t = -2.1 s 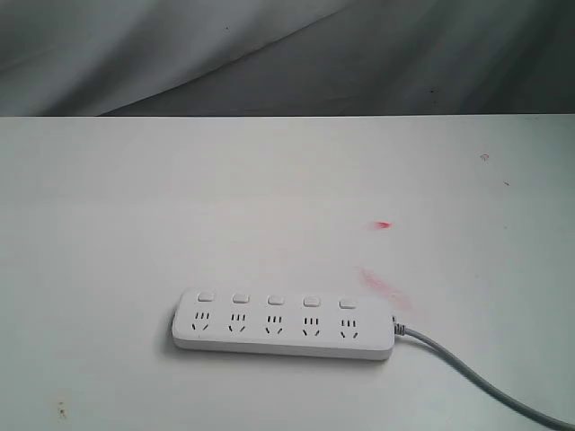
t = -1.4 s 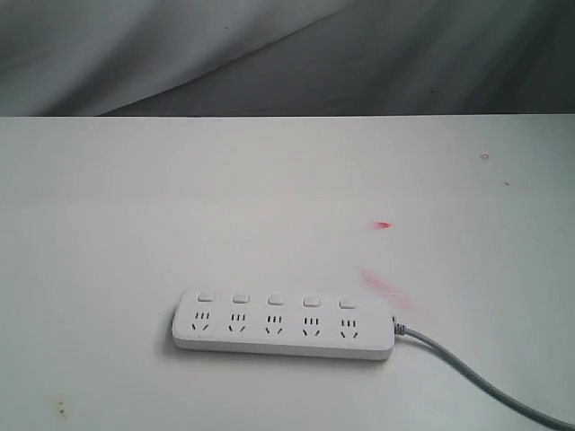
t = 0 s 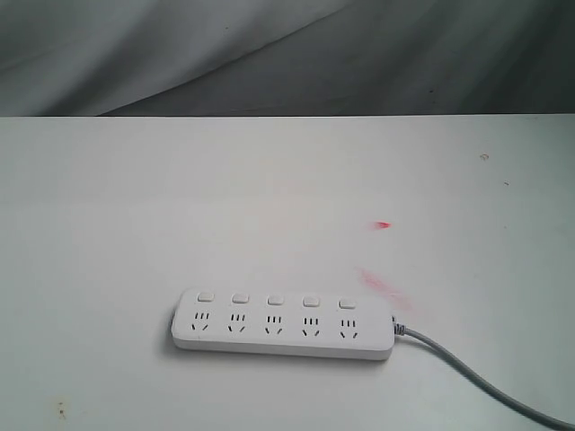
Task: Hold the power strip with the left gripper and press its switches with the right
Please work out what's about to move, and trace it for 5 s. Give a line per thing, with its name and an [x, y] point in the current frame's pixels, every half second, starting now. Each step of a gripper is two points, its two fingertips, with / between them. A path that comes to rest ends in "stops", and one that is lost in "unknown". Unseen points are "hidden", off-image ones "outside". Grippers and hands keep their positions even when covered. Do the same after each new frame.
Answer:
robot's left gripper: outside outside outside [3, 150]/[3, 151] [47, 205]/[47, 227] [152, 251]/[140, 299] [178, 256]/[171, 301] [185, 270]/[174, 316] [192, 276]/[181, 324] stops

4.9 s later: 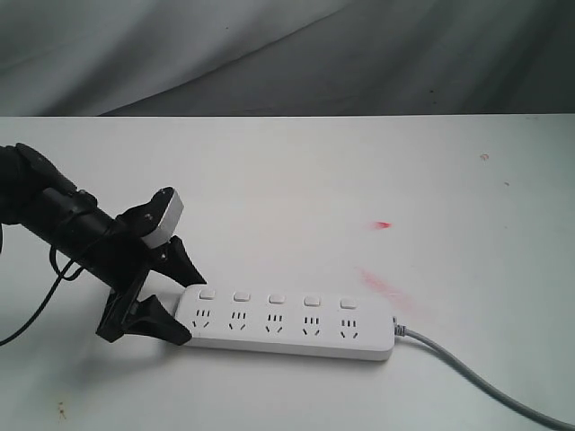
robot's right gripper: outside outside outside outside outside outside [373, 119]/[373, 119] [262, 221]/[274, 201] [237, 222]/[267, 185] [209, 270]/[233, 224] [203, 291]/[224, 241]

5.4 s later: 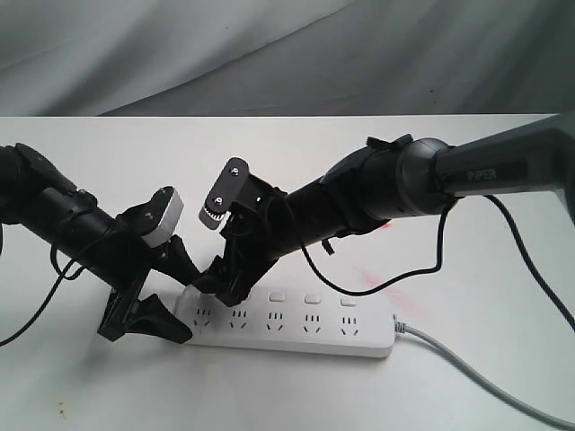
robot's right gripper: [200, 286]/[223, 237] [204, 282]/[227, 234] [200, 295]/[222, 247] [197, 284]/[220, 235] [205, 288]/[228, 241] [206, 269]/[230, 220] [239, 252]/[259, 205] [235, 285]/[254, 237] [237, 286]/[257, 238] [242, 291]/[263, 246] [245, 292]/[268, 247]

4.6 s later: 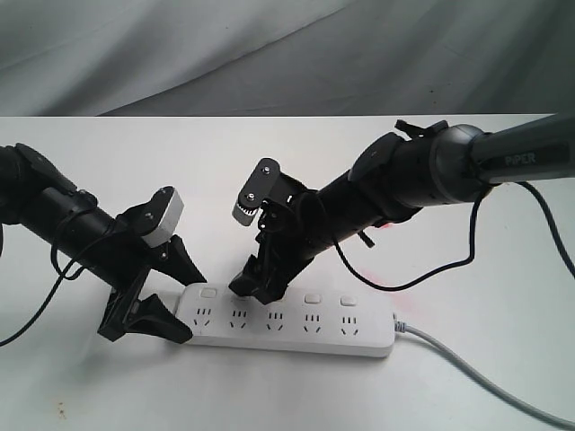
robot's right gripper: [242, 292]/[264, 246] [247, 286]/[269, 239] [279, 235]/[301, 190] [278, 261]/[299, 217] [271, 284]/[290, 238] [276, 288]/[295, 241] [277, 293]/[298, 248] [278, 271]/[299, 225] [299, 260]/[320, 214] [309, 286]/[330, 241] [307, 296]/[330, 253]

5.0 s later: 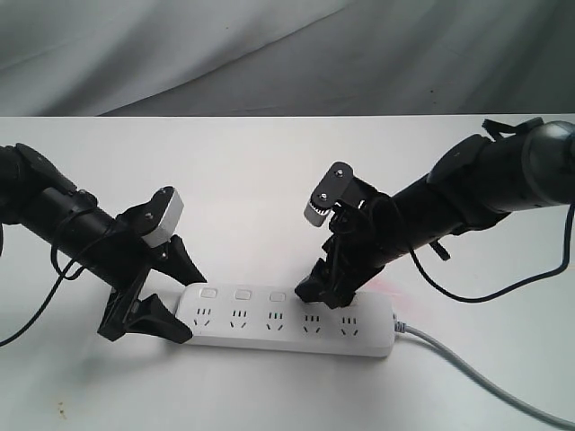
robot's right gripper: [307, 296]/[330, 253] [308, 298]/[333, 257] [320, 300]/[346, 260] [310, 240]/[335, 192] [340, 268]/[364, 223] [344, 292]/[367, 248] [345, 297]/[371, 257] [351, 300]/[379, 261] [354, 292]/[384, 254] [377, 160]/[427, 120] outside

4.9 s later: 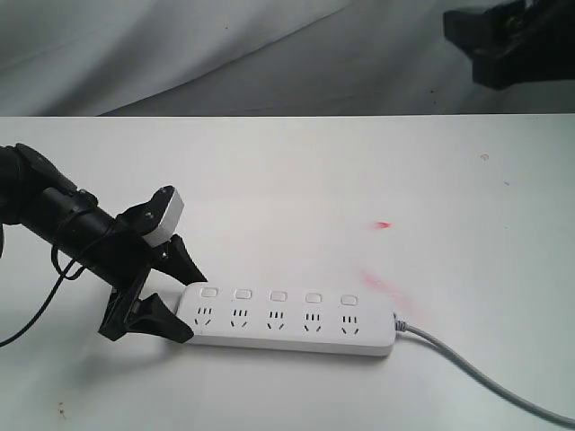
robot's right gripper: [453, 13]/outside outside outside outside outside outside outside outside outside outside outside

